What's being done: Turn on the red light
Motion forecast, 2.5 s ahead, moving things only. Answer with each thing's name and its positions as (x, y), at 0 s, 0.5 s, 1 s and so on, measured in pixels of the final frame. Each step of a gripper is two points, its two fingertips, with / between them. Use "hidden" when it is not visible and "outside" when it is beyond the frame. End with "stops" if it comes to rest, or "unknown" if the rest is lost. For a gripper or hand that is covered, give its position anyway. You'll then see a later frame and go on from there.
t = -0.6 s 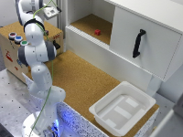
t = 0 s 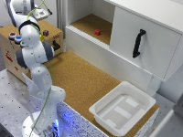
gripper: (34, 26)/(25, 29) (26, 24)/(17, 28) (17, 19)/(9, 24) (14, 19)/(7, 24) (10, 22)/(8, 24) (9, 26)/(9, 26)

